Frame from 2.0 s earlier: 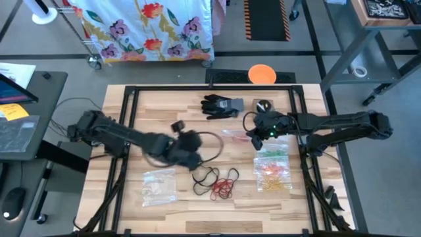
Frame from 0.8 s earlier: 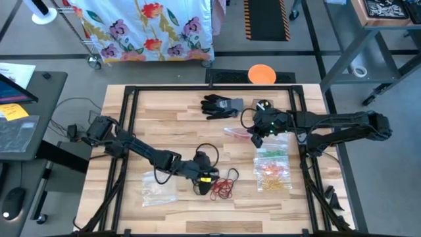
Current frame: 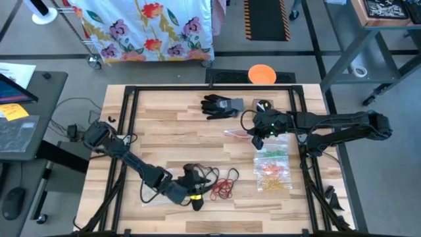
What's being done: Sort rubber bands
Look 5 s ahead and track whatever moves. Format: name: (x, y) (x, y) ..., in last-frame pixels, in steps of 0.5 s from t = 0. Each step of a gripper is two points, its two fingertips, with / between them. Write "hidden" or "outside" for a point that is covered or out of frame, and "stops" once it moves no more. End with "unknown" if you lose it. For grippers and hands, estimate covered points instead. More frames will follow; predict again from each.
red rubber band: (220, 189) (220, 189) (220, 189) (220, 189) (221, 189) (222, 188) (224, 177) (219, 165) (229, 172) (217, 170) hidden
robot's left gripper: (212, 180)/(214, 186) (215, 184)/(217, 189) (214, 181)/(217, 187) (213, 182)/(216, 187) (216, 185)/(216, 185) (220, 187)/(220, 187) (223, 174)/(223, 174) (233, 152)/(233, 152) (232, 158)/(232, 158) (224, 169)/(224, 169) (207, 167)/(209, 170)

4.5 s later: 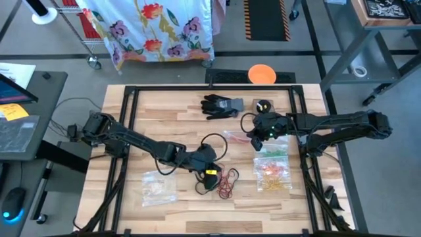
robot's left gripper: (224, 169)/(224, 169) (207, 167)/(209, 170) (228, 175)/(229, 184) (224, 170)/(227, 176) (235, 177)/(235, 177) (231, 170)/(232, 175) (226, 170)/(228, 178) (225, 170)/(227, 177) (225, 171)/(227, 178) (225, 172)/(227, 178) (234, 175)/(234, 175)

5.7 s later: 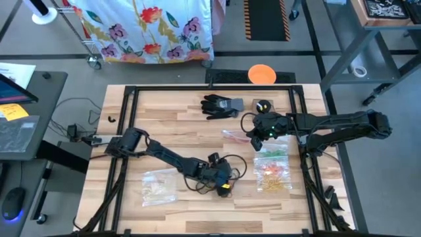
red rubber band: hidden hidden (227, 180) (229, 167) (238, 147) (243, 135) (243, 135) (243, 134) (244, 134) (245, 139) (245, 145)
robot's left gripper: (229, 169)/(231, 175) (228, 175)/(228, 175) (229, 169)/(229, 169) (231, 156)/(231, 156) (242, 132)/(242, 132) (248, 126)/(248, 126) (246, 123)/(246, 123) (246, 120)/(246, 120) (246, 123)/(246, 123) (248, 133)/(248, 133) (246, 148)/(246, 148)

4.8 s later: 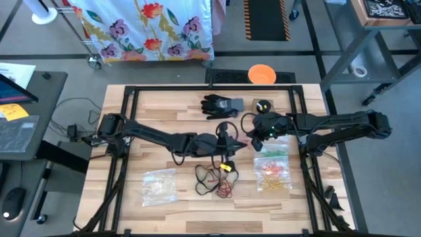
red rubber band: (245, 144) (245, 146) (246, 145) (243, 139) (243, 134) (246, 132) (242, 138) (241, 141) (240, 142) (238, 142) (236, 137)
robot's left gripper: (248, 143)/(248, 143) (246, 148)/(246, 148) (246, 143)/(246, 143) (246, 130)/(246, 130) (245, 124)/(245, 124) (246, 123)/(246, 123) (245, 128)/(245, 128) (243, 134)/(243, 134) (241, 133)/(242, 138) (225, 133)/(226, 138) (218, 144)/(218, 149)

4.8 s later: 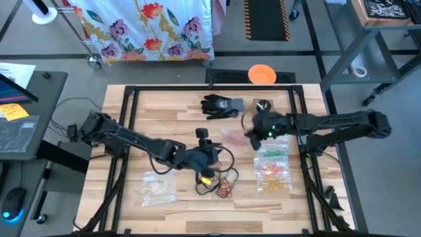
clear bag with red rubber bands: (236, 138) (236, 132) (236, 128) stops
red rubber band: (214, 171) (214, 171) (214, 171) (214, 171) (214, 171) hidden hidden hidden (239, 139) (237, 129) (238, 130)
red rubber band: (236, 140) (236, 134) (236, 130) stops
robot's left gripper: (222, 143)/(223, 149) (214, 157)/(214, 161) (210, 171)/(208, 175) (212, 176)/(211, 180) (213, 177)/(212, 181) (213, 176)/(212, 179) (215, 183)/(215, 183) (240, 144)/(240, 144) (240, 124)/(240, 125) (239, 119)/(239, 119) (240, 119)/(240, 119)
robot's right gripper: (244, 134)/(245, 134) (244, 128)/(245, 128) (245, 126)/(245, 126) (246, 128)/(246, 127) (246, 128)/(246, 127) (246, 128)/(246, 128) (246, 128)/(246, 128) (246, 128)/(246, 128) (243, 126)/(243, 126) stops

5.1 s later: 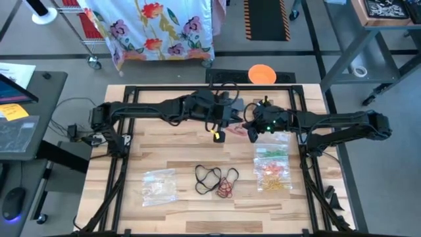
robot's left gripper: (241, 120)/(241, 120) (241, 119)/(241, 119) (235, 122)/(235, 122) (233, 118)/(234, 124) (229, 125)/(228, 131) (226, 177)/(224, 183) (226, 163)/(226, 169) (226, 171)/(225, 176) (226, 178)/(226, 183) (216, 188)/(215, 189) (219, 190)/(219, 190)

